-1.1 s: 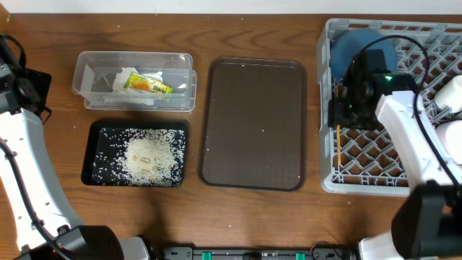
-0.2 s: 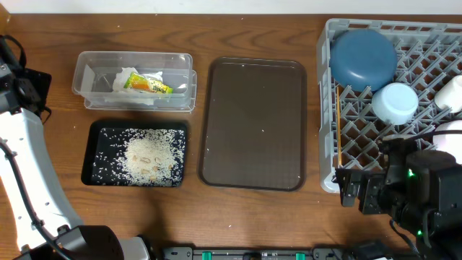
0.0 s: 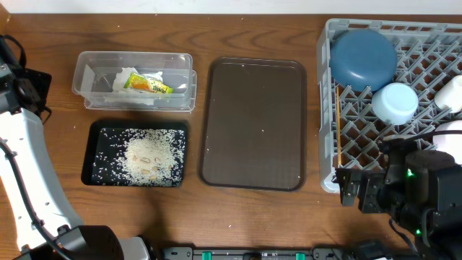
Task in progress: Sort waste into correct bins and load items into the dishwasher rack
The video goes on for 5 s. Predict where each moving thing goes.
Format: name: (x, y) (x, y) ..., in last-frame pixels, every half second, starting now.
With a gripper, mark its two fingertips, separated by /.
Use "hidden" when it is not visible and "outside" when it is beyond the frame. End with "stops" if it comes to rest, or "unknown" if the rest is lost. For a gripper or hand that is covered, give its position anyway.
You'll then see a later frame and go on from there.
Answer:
robot's left gripper: (20, 124)/(31, 86) (20, 124)/(31, 86) (20, 124)/(31, 86) (20, 124)/(31, 86) (20, 124)/(31, 86) (20, 124)/(31, 86) (24, 134)/(38, 97) (75, 150)/(98, 121) (107, 171)/(131, 151) (121, 156)/(152, 145) (120, 152)/(153, 143)
robot's right gripper: (338, 172)/(382, 173) (324, 148)/(364, 143) (333, 145)/(374, 141) (342, 147)/(383, 147) stops

